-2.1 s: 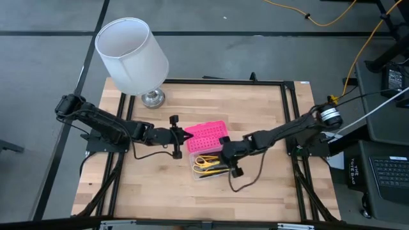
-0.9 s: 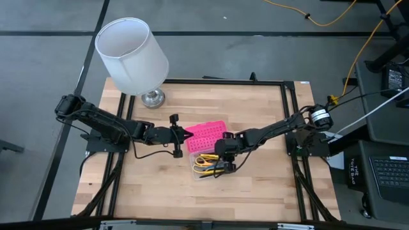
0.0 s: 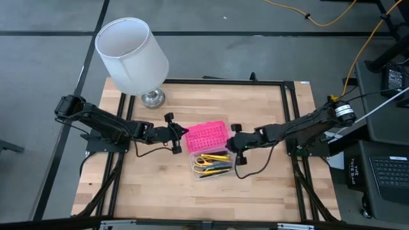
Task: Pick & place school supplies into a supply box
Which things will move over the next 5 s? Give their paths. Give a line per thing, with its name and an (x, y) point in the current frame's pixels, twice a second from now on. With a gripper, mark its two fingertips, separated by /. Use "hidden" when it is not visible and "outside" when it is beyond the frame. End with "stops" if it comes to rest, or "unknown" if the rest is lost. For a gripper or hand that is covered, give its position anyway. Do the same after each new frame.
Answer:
robot's left gripper: (189, 131)/(189, 131) (187, 123)/(187, 123) (185, 123)/(185, 123) (186, 124)/(187, 127) (187, 125)/(188, 129) (186, 124)/(187, 128) (187, 127)/(188, 131) (187, 128)/(188, 130) (187, 129)/(188, 130) (186, 129)/(186, 129) (188, 125)/(188, 125)
robot's right gripper: (226, 147)/(226, 147) (225, 141)/(225, 141) (225, 135)/(225, 134) (229, 122)/(229, 122) (229, 112)/(229, 111) (227, 108)/(227, 108) stops

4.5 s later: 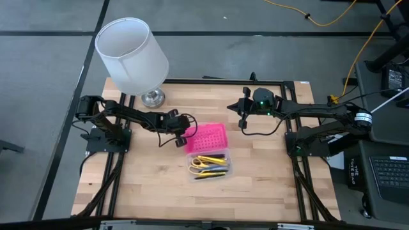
yellow scissors: (203, 164) (204, 161) (204, 159) (204, 157) stops
blue-grey pen: (213, 168) (214, 166) (214, 164) (215, 162) (213, 164) (209, 161) stops
black pen: (210, 176) (209, 174) (209, 171) (208, 169) (206, 169) (202, 165) stops
robot's left gripper: (186, 129)/(186, 129) (188, 125)/(188, 125) (191, 120)/(191, 120) (193, 118)/(193, 118) (194, 121)/(194, 121) (194, 121)/(194, 121) (195, 121)/(195, 121) (196, 122)/(196, 122) (197, 122)/(197, 122) (199, 122)/(199, 124) (195, 123)/(195, 125)
robot's right gripper: (227, 107)/(227, 107) (227, 107)/(227, 107) (228, 104)/(229, 104) (233, 103)/(233, 103) (231, 114)/(231, 114) (228, 117)/(228, 117) (224, 123)/(224, 123) (224, 130)/(224, 130) (223, 131)/(223, 131) stops

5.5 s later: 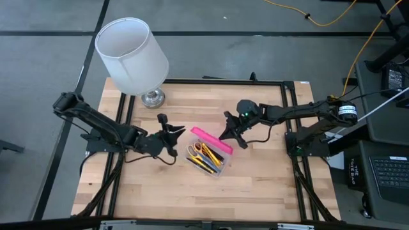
robot's left gripper: (185, 126)/(186, 129) (178, 133)/(179, 135) (175, 134)/(176, 135) (173, 134)/(173, 136) (168, 132)/(168, 133) (162, 134)/(162, 134) (161, 130)/(161, 130) (162, 125)/(162, 125) (162, 120)/(162, 121) (161, 115)/(161, 115) (154, 101)/(154, 101)
robot's right gripper: (220, 139)/(219, 139) (218, 147)/(218, 147) (211, 155)/(211, 155) (207, 153)/(207, 153) (212, 133)/(212, 133) (213, 128)/(213, 127) (216, 118)/(216, 117) (217, 113)/(217, 112) (226, 109)/(226, 109) (242, 114)/(242, 114) (247, 120)/(247, 119)

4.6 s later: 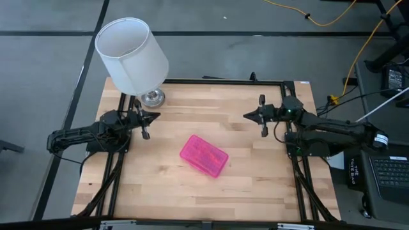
robot's left gripper: (161, 114)/(161, 114) (153, 100)/(153, 100) stops
robot's right gripper: (243, 116)/(243, 115) (247, 121)/(247, 121) (247, 121)/(247, 120) (262, 149)/(262, 149) (271, 162)/(271, 162) stops

